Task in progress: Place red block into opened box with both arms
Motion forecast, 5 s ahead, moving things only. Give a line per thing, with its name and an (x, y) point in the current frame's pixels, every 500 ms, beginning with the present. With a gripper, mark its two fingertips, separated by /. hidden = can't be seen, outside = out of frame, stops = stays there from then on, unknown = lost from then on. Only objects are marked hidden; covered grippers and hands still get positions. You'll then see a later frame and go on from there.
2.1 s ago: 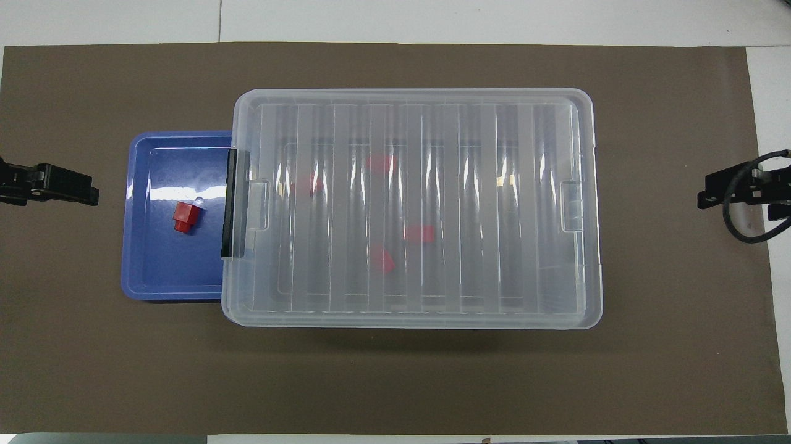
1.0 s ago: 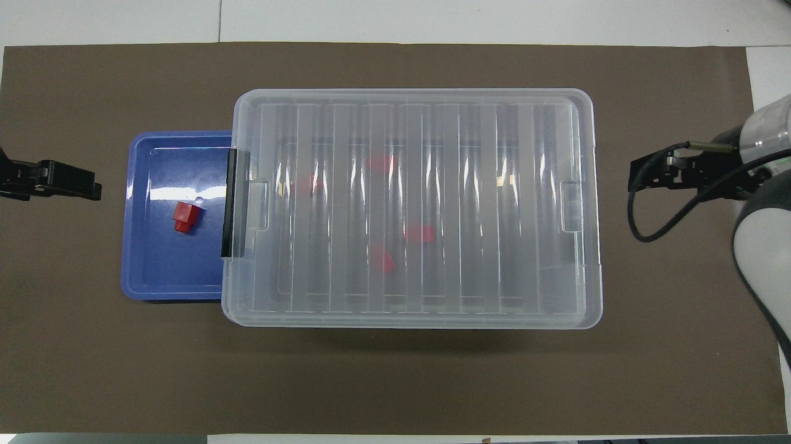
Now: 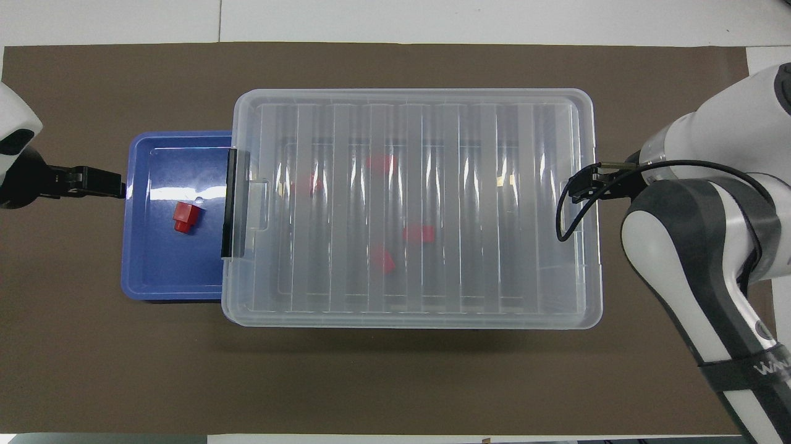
clear plastic lid: (414, 208) (416, 208) (444, 208) (486, 208) (512, 210) (534, 212) (544, 213) (550, 213) stops
red block: (185, 217) (185, 217) (185, 217) (185, 217) (180, 209) (155, 197) (195, 197) (256, 211) (307, 229) (316, 247) (317, 250)
robot's left gripper: (144, 193)/(89, 195) (184, 199)/(136, 200) (199, 203)/(155, 201) (199, 212)/(166, 211) (191, 209)/(175, 208) (162, 195)/(143, 194) (188, 185)/(167, 185) (283, 200)/(263, 202) (314, 221)/(297, 223) (322, 238)/(306, 241) (326, 242)/(308, 245)
robot's right gripper: (629, 205)/(576, 202) (643, 208)/(590, 209) (685, 205)/(633, 208) (711, 203)/(658, 208) (738, 203)/(685, 209) (757, 205)/(705, 214) (766, 206)/(716, 217) (776, 208)/(725, 219) (780, 207)/(728, 217) outside/(741, 208) outside/(774, 188)

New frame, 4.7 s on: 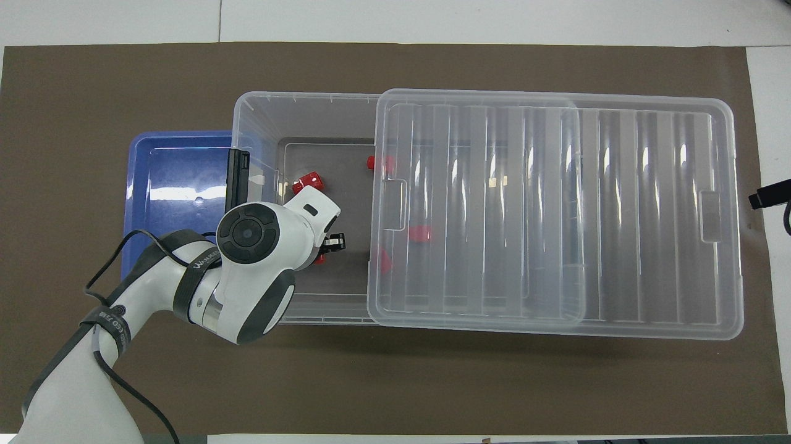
clear plastic lid: (555, 213) (555, 213) (555, 213) (555, 213) (555, 213) (555, 213) (555, 213) (552, 213) (530, 212) (504, 210) (476, 210)
robot's left gripper: (324, 242)/(308, 244) (332, 240)/(302, 245) (334, 225)/(287, 233) (288, 200)/(233, 211) (171, 180)/(109, 186) (99, 180)/(30, 184) (93, 185)/(24, 188) stops
robot's right gripper: outside/(754, 201) outside/(783, 188) outside outside outside/(787, 192) outside (761, 192)/(761, 193) (734, 193)/(733, 193) (710, 190)/(710, 190) (679, 187)/(679, 187) (647, 186)/(647, 186)

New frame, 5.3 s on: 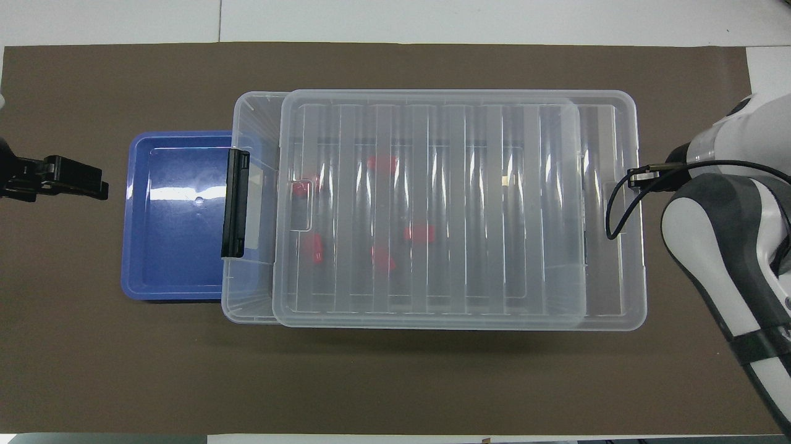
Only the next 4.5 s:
clear plastic lid: (460, 210) (443, 210) (428, 210) (414, 210) (412, 209) (404, 208) stops
robot's right gripper: (639, 187)/(638, 187) (623, 188)/(622, 188) (608, 188)/(607, 188) (598, 189)/(597, 189) (616, 190)/(588, 189) (684, 182)/(633, 182) (747, 202)/(681, 204) (759, 218)/(691, 219) (766, 211)/(698, 211) (766, 211)/(698, 210)

